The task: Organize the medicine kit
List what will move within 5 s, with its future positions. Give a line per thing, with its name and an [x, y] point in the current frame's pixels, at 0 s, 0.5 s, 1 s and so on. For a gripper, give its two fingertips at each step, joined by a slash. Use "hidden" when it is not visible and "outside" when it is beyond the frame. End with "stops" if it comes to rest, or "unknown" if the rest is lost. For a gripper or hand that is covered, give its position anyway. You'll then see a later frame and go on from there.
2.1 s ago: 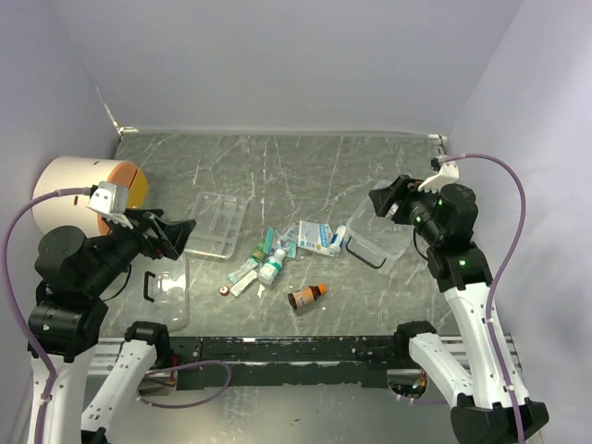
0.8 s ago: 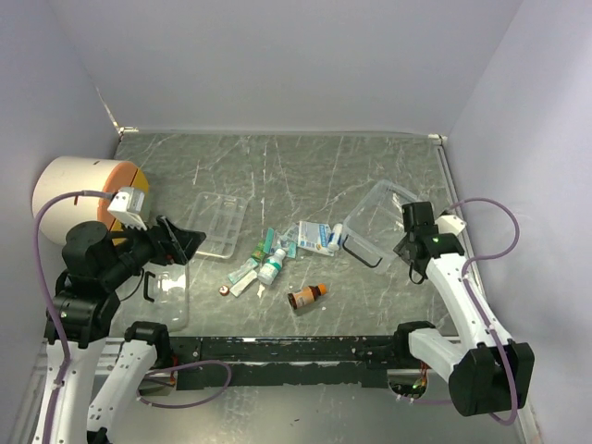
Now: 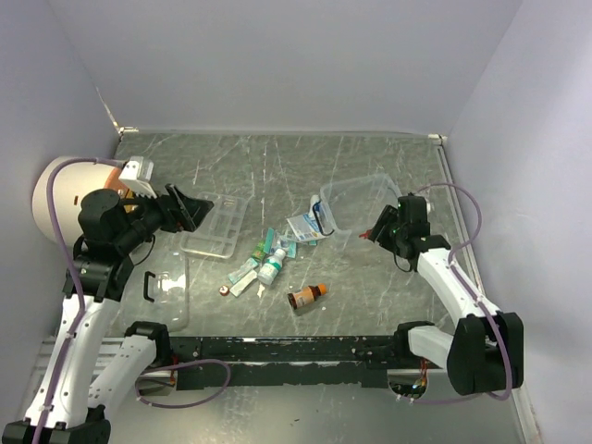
clear first-aid box with red cross: [361, 210] [355, 195] [352, 190] stops
small white and blue bandage roll: [315, 207] [311, 203] [308, 199] stops
robot's left gripper: [187, 199]/[211, 202] [192, 195]/[215, 197] [200, 196]/[221, 198] [224, 214]/[241, 216] [230, 221]/[248, 223] [229, 220]/[247, 222] [228, 219]/[246, 222] [228, 221]/[246, 223] [227, 223]/[246, 224] [223, 225]/[243, 226] [211, 230]/[232, 231]
robot's right gripper: [370, 234]/[386, 243] [361, 214]/[377, 222] [335, 207]/[354, 214] [330, 233]/[345, 240] [315, 278]/[333, 289] [304, 290]/[320, 299] [302, 271]/[314, 274] [300, 279]/[319, 282] [300, 286]/[314, 292] [303, 270]/[316, 273] [346, 182]/[360, 184]

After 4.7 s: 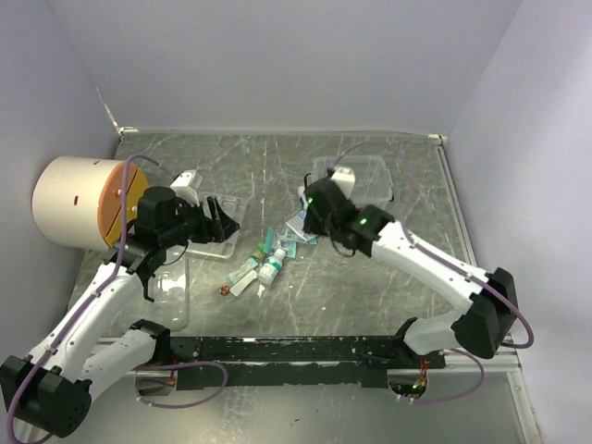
robot's left gripper: [218, 225]/[239, 226] [206, 234]/[229, 235] [204, 236]/[227, 237] [204, 236]/[227, 237] [204, 236]/[227, 237] [203, 236]/[226, 236] [202, 236]/[225, 235] [201, 236]/[224, 235] [205, 235]/[226, 235] [194, 217]/[220, 220] [200, 210]/[226, 215]
robot's right gripper: [309, 220]/[323, 222] [355, 183]/[369, 183] [361, 186]/[373, 184] [363, 198]/[375, 194] [366, 203]/[378, 200] [368, 206]/[384, 202] [371, 205]/[385, 201] [366, 186]/[385, 183] [338, 191]/[357, 195] [285, 232]/[303, 236] [274, 264]/[289, 271]

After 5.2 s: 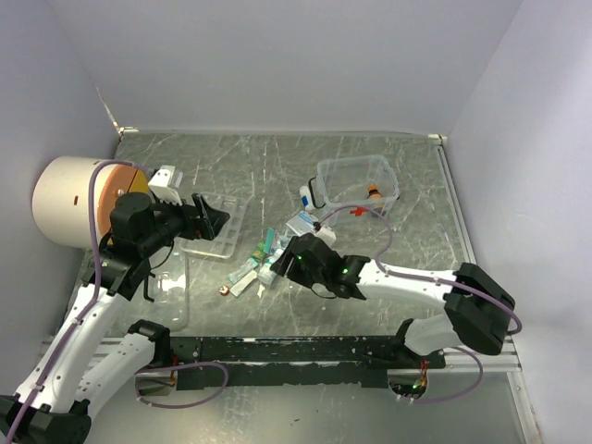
white bottle with green label: [271, 266] [271, 266] [270, 267] [270, 267] [281, 245] [319, 180] [340, 180] [355, 182] [361, 189] [357, 201] [359, 202]
robot's left gripper: [202, 210]/[227, 214] [207, 211]/[232, 215] [206, 210]/[231, 214] [205, 209]/[230, 213] [204, 209]/[229, 213] [197, 217]/[222, 219] [179, 227]/[206, 227] stops
robot's right gripper: [272, 267]/[287, 274] [262, 262]/[278, 270] [265, 266]/[279, 272] [262, 267]/[276, 272] [265, 254]/[277, 256] [321, 180]/[334, 181] [355, 171]/[368, 170] [352, 180]/[364, 177] [354, 193]/[366, 190] [355, 197]/[367, 194] [352, 202]/[363, 199]

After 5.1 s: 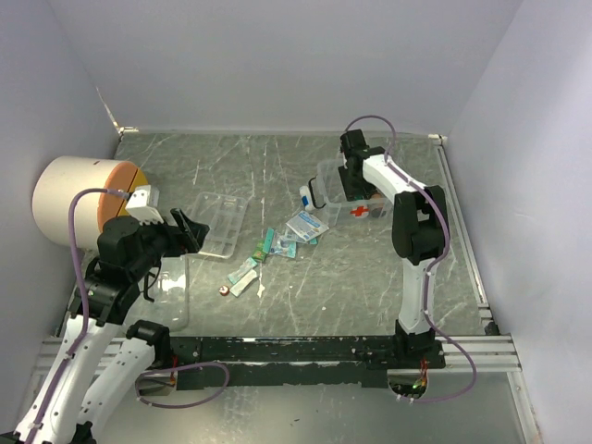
white and blue gauze packet: [306, 226] [306, 226] [306, 226] [306, 226] [306, 226] [306, 225] [307, 224] [305, 226] [295, 236] [288, 257] [283, 266]
robot's left gripper: [180, 228]/[207, 226] [180, 228]/[206, 225] [180, 228]/[207, 226] [185, 228]/[209, 227] [188, 225]/[211, 224] [193, 224]/[215, 223] [193, 223]/[215, 222] [192, 223]/[215, 222] [206, 230]/[227, 228] [253, 254]/[269, 252] [263, 278]/[276, 276]
robot's right gripper: [354, 201]/[364, 199] [359, 204]/[372, 200] [350, 177]/[373, 175] [295, 215]/[317, 207] [297, 249]/[307, 243] [298, 241]/[305, 236] [301, 239]/[307, 235] [304, 235]/[305, 234] [302, 236]/[303, 236] [297, 259]/[298, 259] [291, 273]/[296, 272]

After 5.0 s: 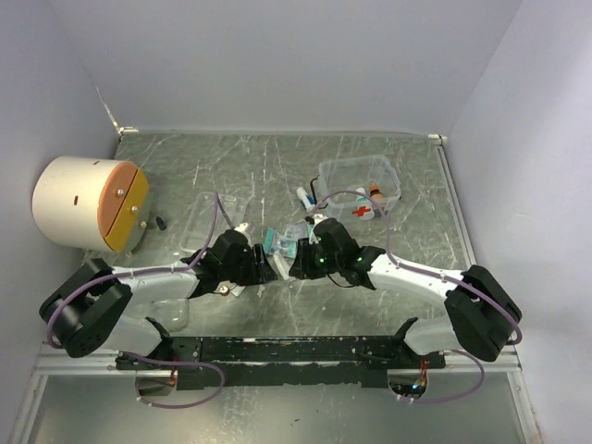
white and blue gauze packet: [283, 266] [286, 258] [285, 257] [303, 211] [334, 176] [347, 178] [336, 183] [335, 191] [337, 205] [342, 209] [342, 210]
robot's left gripper: [263, 278]/[277, 277] [271, 270]/[283, 268] [270, 270]/[282, 268] [251, 242]/[264, 241] [201, 211]/[223, 210] [199, 215]/[224, 216] stops
robot's right gripper: [290, 272]/[297, 271] [285, 267]/[298, 263] [286, 259]/[291, 258] [292, 221]/[293, 220] [344, 171]/[346, 171] [346, 186]/[348, 186] [333, 193]/[335, 193] [332, 201]/[334, 202] [333, 201]/[344, 202] [342, 197]/[359, 198] [341, 201]/[355, 201]

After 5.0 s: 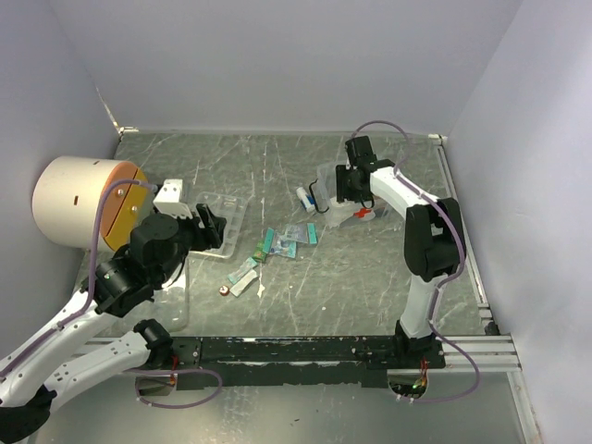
clear sachet with teal header: [280, 244] [280, 244] [280, 244] [280, 244] [280, 244] [280, 244] [280, 244] [280, 245] [280, 245] [279, 242] [274, 231]
robot's left gripper: [200, 218]/[225, 219] [200, 218]/[225, 219] [200, 218]/[225, 219] [200, 219]/[225, 220] [199, 219]/[224, 220] [199, 219]/[225, 220] [210, 223]/[236, 225] [244, 236]/[263, 237] [259, 235]/[274, 236] [269, 239]/[276, 240] [274, 226]/[274, 226]
robot's right gripper: [340, 201]/[354, 201] [341, 210]/[349, 209] [338, 193]/[351, 192] [334, 210]/[346, 210] [337, 202]/[351, 203] [339, 209]/[353, 208] [337, 189]/[353, 188] [296, 231]/[309, 228] [298, 249]/[310, 248] [296, 250]/[307, 249] [296, 247]/[307, 245]

